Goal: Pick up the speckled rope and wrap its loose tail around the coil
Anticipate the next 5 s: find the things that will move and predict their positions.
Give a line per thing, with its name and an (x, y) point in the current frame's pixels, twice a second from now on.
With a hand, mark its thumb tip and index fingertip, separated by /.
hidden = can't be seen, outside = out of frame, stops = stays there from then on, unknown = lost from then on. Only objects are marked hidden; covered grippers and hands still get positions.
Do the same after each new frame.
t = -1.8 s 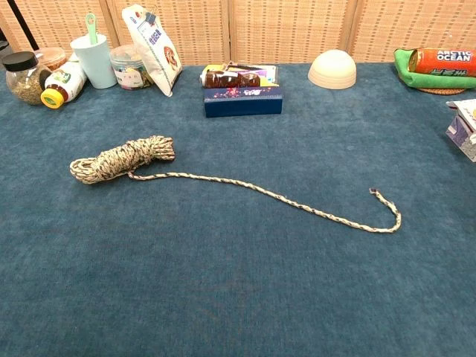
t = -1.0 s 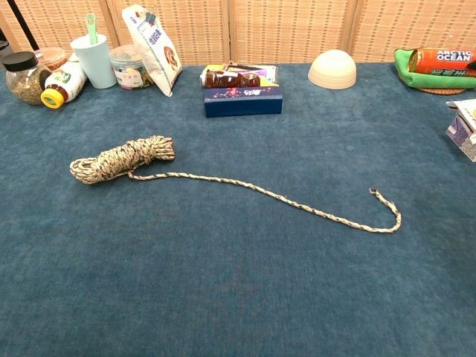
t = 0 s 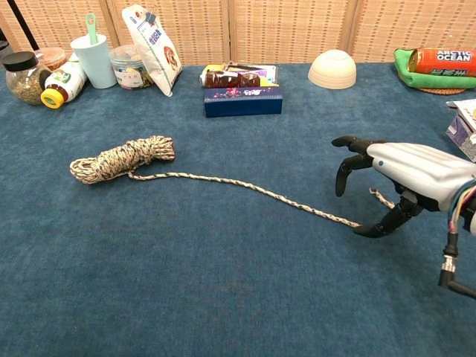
speckled rope coil with tail: (178, 174) (178, 174) (178, 174) (178, 174) (178, 174) (178, 172) (176, 167) (174, 164) stops
left robot hand: outside outside outside outside outside outside outside (77, 180)/(94, 98) (91, 185)/(102, 108) (108, 184)/(115, 112) (115, 176)/(122, 131)
right robot hand: (355, 231)/(339, 194) (347, 228)/(337, 204) (343, 226)/(337, 213) (345, 225)/(341, 218) (345, 225)/(344, 219) (348, 214)/(347, 208) (351, 193)/(350, 187) (355, 178)/(354, 172) (358, 175)/(357, 169) stops

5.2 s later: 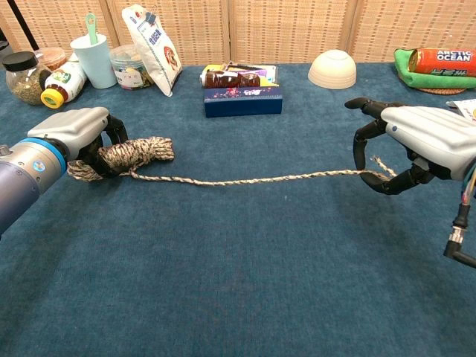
speckled rope coil with tail: (173, 164) (173, 157) (192, 133) (217, 121) (234, 128) (242, 134) (242, 139) (226, 136) (235, 108) (239, 60) (257, 47)
left robot hand: (117, 173)/(123, 145) (123, 161)/(126, 135) (146, 136)/(157, 111) (183, 126)/(199, 103) (207, 143)/(225, 120) (221, 152)/(241, 129) (224, 158)/(244, 136) (205, 154)/(223, 129) (205, 126)/(222, 97) (211, 77)/(225, 42) (229, 59)/(241, 24)
right robot hand: (362, 174)/(361, 169) (361, 174)/(359, 168) (343, 141)/(341, 135) (310, 87)/(307, 80) outside outside outside outside (329, 4)/(327, 0) (329, 68)/(329, 63) (327, 103)/(327, 97)

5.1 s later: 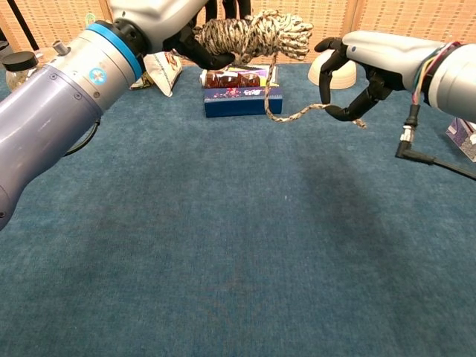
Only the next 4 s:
speckled rope coil with tail: (261, 46) (264, 47) (262, 66) (268, 89) (277, 106) (285, 117) (284, 117) (284, 110) (285, 95)
left robot hand: (234, 57)/(245, 22) (241, 59)/(251, 25) (241, 80)/(251, 47) (246, 102)/(257, 70) (252, 120)/(267, 90) (252, 126)/(273, 100) (250, 126)/(273, 101) (250, 120)/(273, 92) (254, 109)/(276, 75)
right robot hand: (326, 109)/(326, 103) (320, 112)/(319, 106) (299, 110)/(298, 102) (265, 100)/(264, 91) (244, 63)/(246, 56) (263, 47)/(263, 41) (293, 39)/(294, 33) (309, 56)/(309, 50) (313, 88)/(311, 80)

